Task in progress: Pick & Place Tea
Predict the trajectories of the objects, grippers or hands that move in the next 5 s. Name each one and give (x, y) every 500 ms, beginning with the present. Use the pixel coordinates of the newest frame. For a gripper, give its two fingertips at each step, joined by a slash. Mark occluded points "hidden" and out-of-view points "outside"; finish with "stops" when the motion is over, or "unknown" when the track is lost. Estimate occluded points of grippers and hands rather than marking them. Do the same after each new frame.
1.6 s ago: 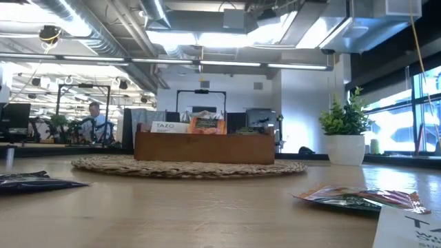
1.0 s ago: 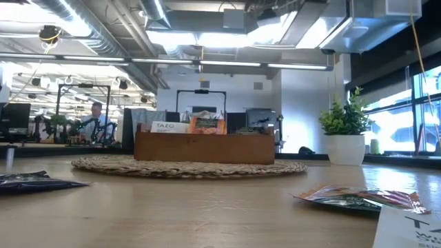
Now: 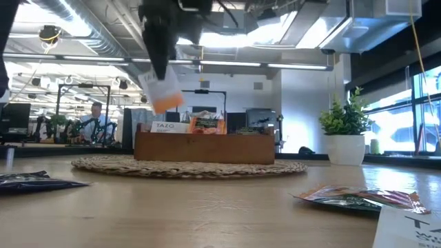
white and orange Tazo tea bag: (161, 88) (163, 110) (164, 132) (167, 142) (167, 142) (167, 142) (167, 142) (167, 142) hidden hidden hidden
purple blackcurrant tea bag: (36, 184) (36, 184) (36, 184) (36, 184) (36, 184) (36, 184) (34, 185) (69, 194) (68, 195) (67, 196) (65, 198)
robot's left gripper: (161, 79)/(161, 79) (161, 108)/(161, 108) (164, 109)/(162, 108) (180, 73)/(179, 70) outside (36, 59)/(38, 36) outside (35, 184)/(49, 176) (59, 200)/(77, 191) stops
robot's right gripper: outside outside outside outside (332, 18)/(334, 35) outside/(292, 6) (224, 25)/(233, 58) (204, 132)/(223, 161) (199, 136)/(219, 166) (200, 97)/(206, 129) (51, 203)/(92, 218)

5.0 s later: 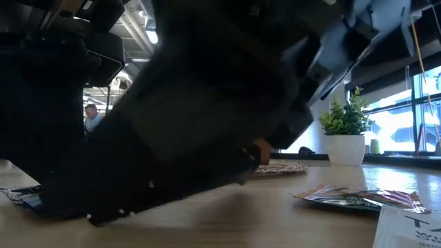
purple blackcurrant tea bag: (65, 198) (75, 189) (84, 181) (93, 172) (138, 154) (152, 153) (150, 148) (145, 143) (140, 137) (146, 135) (168, 118)
robot's left gripper: (58, 202)/(76, 192) (62, 201)/(80, 189) (66, 177)/(71, 172) (82, 130)/(82, 130) (127, 121)/(127, 121) (131, 122)/(131, 122) (136, 114)/(136, 114) (139, 85)/(139, 85) (132, 85)/(132, 85) (137, 79)/(137, 79) (133, 58)/(133, 58)
robot's right gripper: (51, 203)/(92, 218) (71, 244)/(108, 245) outside (152, 194)/(167, 197) (269, 208)/(265, 200) (169, 99)/(181, 110) (171, 125)/(181, 130) (206, 113)/(204, 126) (179, 87)/(179, 105) (163, 73)/(164, 85) (188, 85)/(188, 86)

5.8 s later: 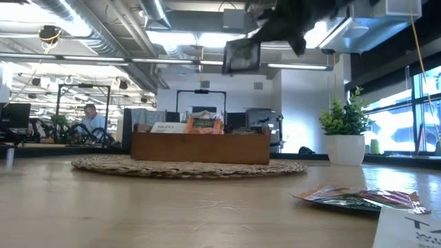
purple blackcurrant tea bag: (242, 56) (245, 112) (244, 131) (244, 136) stops
robot's right gripper: (250, 39)/(250, 39) (251, 99)/(251, 99) (251, 114)/(252, 116) (240, 53)/(241, 65) (162, 23)/(166, 51) (14, 40)/(50, 107) outside outside outside outside outside

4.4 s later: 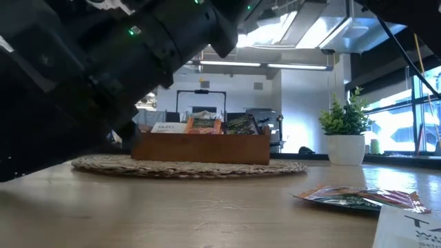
white and orange Tazo tea bag: (167, 142) (167, 142) (167, 142) (165, 142) (163, 142) (161, 142) (156, 142) stops
purple blackcurrant tea bag: (244, 136) (244, 136) (244, 136) (242, 136) (241, 136) (238, 136) stops
wooden tea box: (201, 147) (201, 147) (201, 147) (199, 147) (197, 147) (194, 147) (191, 147) stops
round woven placemat: (189, 166) (189, 166) (189, 166) (187, 167) (184, 167) (180, 167) (174, 168) stops

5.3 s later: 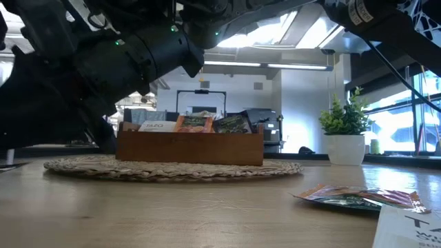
purple blackcurrant tea bag: (3, 167) (88, 137) (173, 108) (226, 101) (231, 124) (234, 131) (235, 132) (235, 137) stops
robot's right gripper: outside (2, 120)/(3, 121) (175, 87)/(175, 87) (234, 84)/(234, 84) (235, 114)/(235, 114) (230, 100)/(229, 102) (233, 75)/(233, 80) (253, 119)/(252, 123) (235, 110)/(234, 114) (238, 117)/(237, 120) (239, 118)/(238, 120)

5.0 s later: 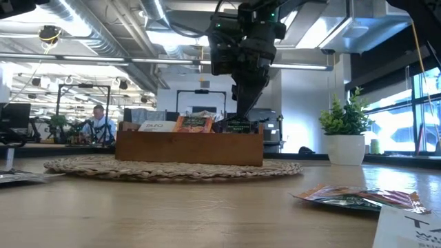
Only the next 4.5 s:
robot's left gripper: outside outside outside (43, 7)/(43, 7) (44, 7)/(44, 7) (43, 7)/(43, 7) (43, 7)/(43, 7) (43, 8)/(43, 7) (40, 7)/(40, 7) (45, 10)/(45, 10)
robot's right gripper: (239, 118)/(239, 120) (237, 112)/(237, 115) (236, 113)/(236, 113) (236, 108)/(236, 110) (225, 107)/(230, 114) (234, 111)/(240, 118) (233, 116)/(236, 120) (234, 114)/(234, 114) (236, 113)/(236, 113) (241, 111)/(241, 111)

